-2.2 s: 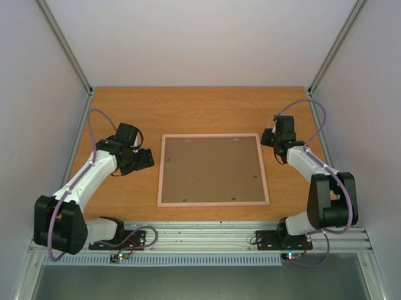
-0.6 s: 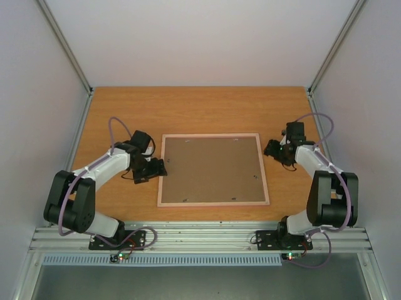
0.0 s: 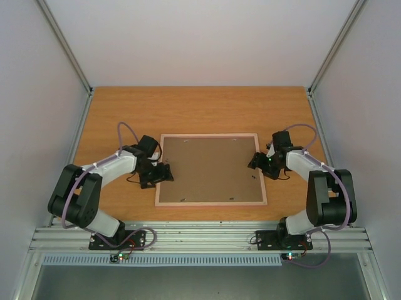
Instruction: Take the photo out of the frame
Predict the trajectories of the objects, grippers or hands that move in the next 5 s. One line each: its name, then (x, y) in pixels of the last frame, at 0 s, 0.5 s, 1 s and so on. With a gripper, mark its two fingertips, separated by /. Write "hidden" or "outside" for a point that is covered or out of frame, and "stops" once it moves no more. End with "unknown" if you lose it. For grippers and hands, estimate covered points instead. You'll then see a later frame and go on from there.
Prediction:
pink picture frame: (211, 169) (209, 154) (208, 140) stops
brown backing board: (211, 169) (209, 154) (208, 140) stops
robot's left gripper: (158, 186)/(175, 180) (162, 174)/(179, 168) (164, 159)/(181, 154) (158, 166)/(175, 163) (162, 168)/(172, 167) (164, 169)/(168, 168) (163, 168)/(166, 168) (161, 168)/(163, 168) (160, 165)/(163, 164) (157, 164)/(160, 164) (156, 163)/(159, 163)
robot's right gripper: (248, 169)/(262, 171) (243, 149)/(257, 150) (241, 136)/(256, 135) (236, 148)/(252, 144) (216, 171)/(227, 157) (208, 183)/(212, 165) (209, 184)/(210, 166) (204, 176)/(204, 160) (202, 170)/(201, 156) (201, 167)/(200, 155) (203, 164)/(202, 158)

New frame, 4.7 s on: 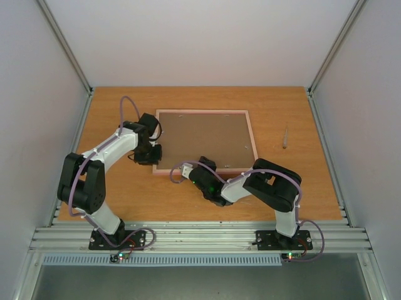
pink picture frame: (204, 141) (208, 140) (205, 132) (192, 113) (181, 95) (192, 106) (202, 125) (204, 139) (206, 146) (207, 149) (207, 149)
red and grey photo: hidden hidden hidden hidden hidden (190, 106) (201, 125) (204, 139) (206, 145) (207, 148) (207, 149)
white mat board: hidden hidden hidden hidden hidden (190, 106) (201, 125) (204, 139) (206, 145) (207, 148) (207, 149)
robot's left gripper: (157, 164)/(159, 164) (156, 161)/(161, 160) (130, 138)/(147, 133) (105, 143)/(129, 136) (107, 147)/(130, 140) (112, 150)/(135, 143) (126, 160)/(146, 152) (134, 168)/(153, 158) (139, 170)/(157, 159) (140, 166)/(158, 156) (143, 145)/(162, 139)
robot's right gripper: (202, 167)/(200, 158) (204, 163)/(203, 157) (200, 154)/(200, 148) (187, 134)/(189, 129) (180, 111)/(185, 107) (196, 114)/(200, 113) (213, 130)/(216, 131) (218, 147)/(220, 149) (222, 162)/(225, 165) (224, 163)/(230, 171) (226, 169)/(239, 179)

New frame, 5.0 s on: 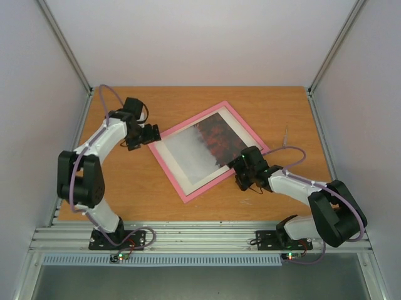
robot's left gripper: (143, 146)/(162, 139) (144, 147)/(163, 142) (149, 167)/(168, 159) (159, 170)/(174, 165) (164, 169)/(173, 166) (165, 167)/(170, 166) (163, 165)/(171, 164) (159, 167)/(168, 166) (156, 160)/(165, 159) (160, 154)/(165, 153) (156, 155)/(160, 154)
robot's right gripper: (226, 168)/(238, 179) (233, 157)/(252, 161) (245, 135)/(263, 132) (244, 137)/(258, 133) (251, 147)/(259, 144) (257, 156)/(264, 155) (257, 155)/(264, 154) (254, 159)/(260, 158) (254, 160)/(259, 159) (253, 162)/(258, 161) (252, 158)/(257, 157)

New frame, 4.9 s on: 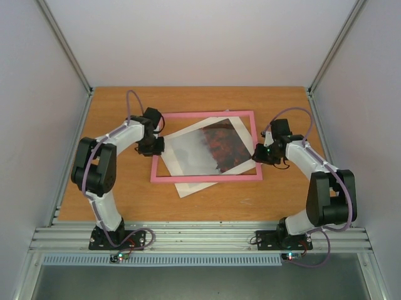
pink picture frame: (207, 146) (191, 136) (149, 136) (126, 141) (110, 144) (110, 142) stops
robot's left gripper: (157, 155)/(162, 155) (143, 159)/(147, 157) (122, 173)/(125, 170) (107, 186)/(109, 182) (109, 187)/(110, 183) (111, 183)/(112, 177) (113, 185)/(117, 169) (113, 185)/(126, 167) (144, 182)/(161, 170) (162, 174)/(178, 162) (170, 166)/(186, 155)
robot's right gripper: (252, 159)/(257, 158) (247, 144)/(259, 142) (241, 142)/(254, 139) (233, 152)/(246, 146) (232, 157)/(246, 149) (232, 158)/(246, 150) (232, 158)/(247, 151) (239, 160)/(255, 156) (233, 167)/(249, 164) (229, 169)/(244, 166) (229, 171)/(244, 167)

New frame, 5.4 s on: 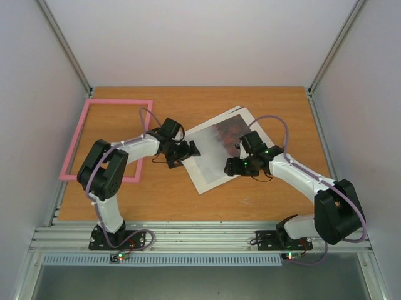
white mat board: (225, 149) (232, 146) (232, 146) (232, 145) (233, 144) (235, 140) (237, 135) stops
robot's left gripper: (185, 164)/(202, 156) (190, 165)/(206, 156) (168, 169)/(183, 156) (160, 172)/(175, 159) (160, 173)/(175, 160) (160, 173)/(176, 161) (161, 174)/(177, 161) (162, 175)/(178, 163) (166, 167)/(181, 155) (167, 169)/(182, 156) (169, 169)/(183, 157)
robot's right gripper: (225, 175)/(239, 168) (214, 188)/(225, 174) (205, 197)/(211, 179) (209, 195)/(212, 177) (212, 189)/(215, 172) (216, 184)/(220, 167) (222, 179)/(230, 163) (212, 187)/(220, 172) (205, 187)/(213, 174) (207, 190)/(214, 177) (210, 192)/(216, 178)

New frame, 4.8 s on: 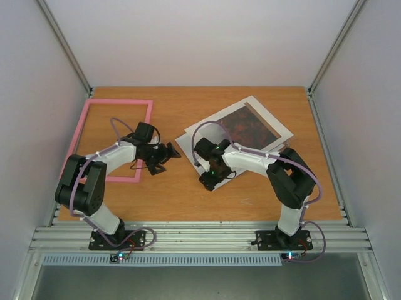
robot's left gripper: (168, 169)/(182, 157) (170, 171)/(185, 159) (172, 171)/(186, 159) (174, 169)/(188, 157) (177, 157)/(189, 145) (187, 149)/(193, 140) (189, 145)/(194, 138) (188, 144)/(193, 139) (189, 142)/(195, 137) (192, 144)/(196, 141) (194, 145)/(194, 145)
robot's right gripper: (209, 191)/(215, 177) (211, 192)/(217, 178) (215, 189)/(219, 178) (215, 186)/(218, 179) (211, 178)/(218, 168) (215, 172)/(226, 161) stops

